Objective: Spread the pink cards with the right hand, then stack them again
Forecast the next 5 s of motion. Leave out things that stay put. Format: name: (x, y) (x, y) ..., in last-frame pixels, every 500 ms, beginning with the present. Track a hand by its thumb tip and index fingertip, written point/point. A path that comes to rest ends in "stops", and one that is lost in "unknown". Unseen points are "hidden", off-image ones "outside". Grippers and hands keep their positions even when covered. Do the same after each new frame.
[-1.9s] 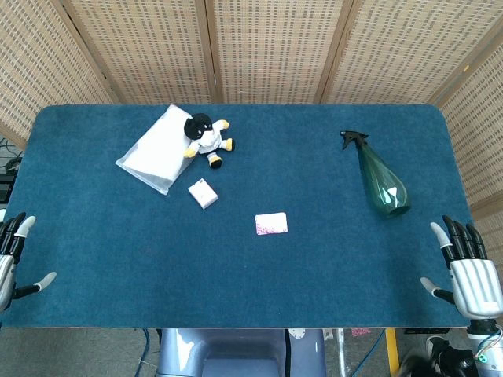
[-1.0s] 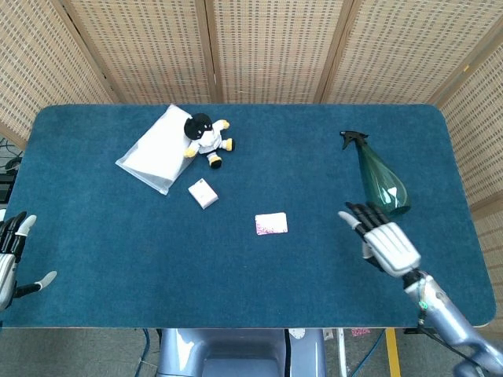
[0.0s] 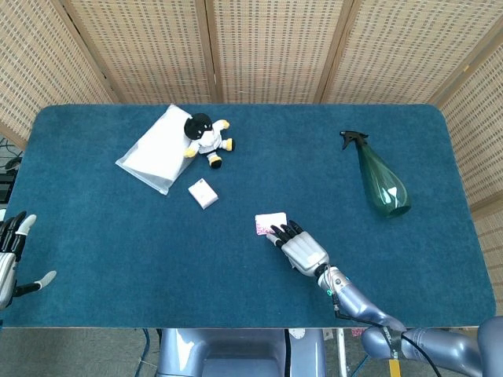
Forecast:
pink patterned card: (271, 224) (271, 224) (277, 232) (294, 247) (304, 254) stops
pink patterned card: hidden hidden (274, 229) (275, 230) (275, 230) (276, 230) (279, 229) (305, 221) (329, 214) stops
right robot hand: (291, 259)/(267, 235) (284, 254)/(264, 230) (288, 261)/(269, 239) (308, 274)/(288, 253) (307, 273)/(285, 250) (285, 254)/(262, 230) (288, 254)/(269, 232) (314, 247)/(296, 223) (333, 239)/(319, 210) (303, 242)/(293, 208) (282, 240)/(274, 207)

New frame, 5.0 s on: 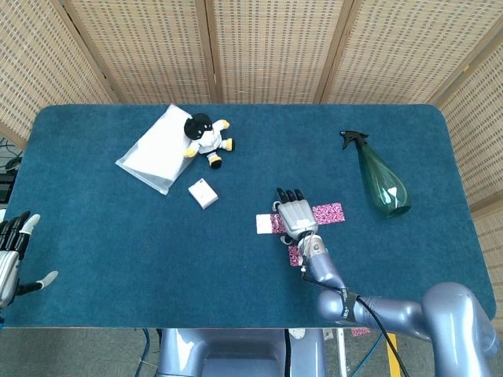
pink patterned card: (271, 224) (271, 224) (271, 224) (271, 224) (271, 224) (271, 224) (271, 223) (270, 223) (270, 223) (278, 226) (294, 241)
right robot hand: (282, 240)/(274, 207) (277, 237)/(270, 207) (274, 239)/(266, 210) (274, 238)/(266, 210) (273, 238)/(266, 210) (273, 237)/(266, 210) (272, 235)/(265, 210) (272, 234)/(265, 210) (272, 234)/(266, 210) (281, 238)/(273, 214) (296, 253)/(289, 229)

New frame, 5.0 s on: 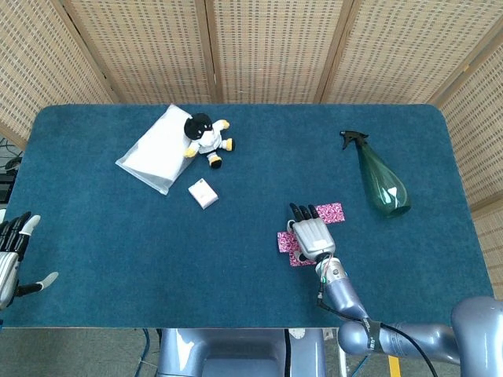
pink patterned card: (294, 241) (307, 247) (305, 253) stops
right robot hand: (296, 253)/(289, 229) (308, 260)/(302, 235) (307, 266)/(301, 241) (307, 266)/(300, 241) (309, 267)/(302, 243) (311, 269)/(303, 244) (310, 268)/(302, 241) (312, 263)/(303, 233) (320, 239)/(313, 209) (329, 228)/(322, 201) (330, 228)/(322, 202)

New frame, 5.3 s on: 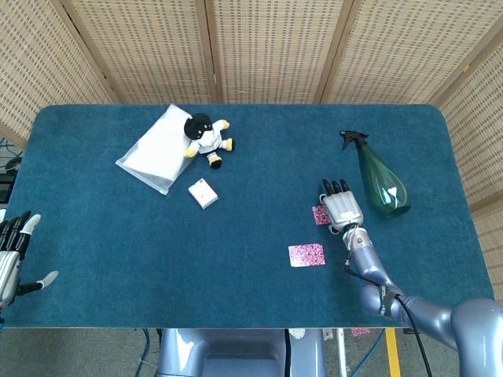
pink patterned card: (329, 214) (329, 214) (328, 214) (328, 214) (327, 214) (326, 214) (324, 215) (324, 215) (327, 220) (327, 233) (321, 250)
right robot hand: (330, 228)/(321, 202) (331, 227)/(322, 202) (330, 226)/(321, 202) (329, 226)/(320, 202) (328, 225)/(320, 202) (326, 225)/(318, 202) (324, 226)/(316, 203) (324, 226)/(317, 203) (327, 231)/(320, 207) (327, 245)/(320, 221) (322, 262)/(313, 237)

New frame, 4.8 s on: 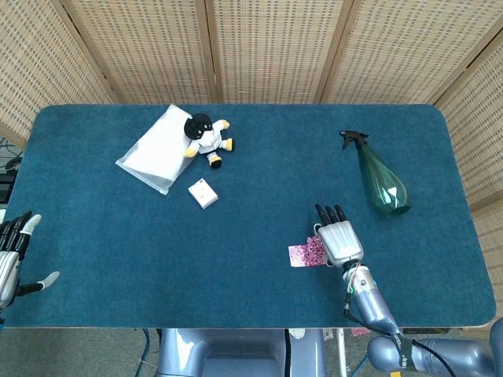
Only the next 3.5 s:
pink patterned card: (324, 246) (316, 256) (309, 255) stops
right robot hand: (325, 258)/(316, 233) (317, 269)/(309, 243) (312, 268)/(303, 243) (307, 267)/(299, 242) (308, 268)/(300, 242) (307, 267)/(298, 240) (313, 260)/(301, 228) (382, 257)/(380, 205)

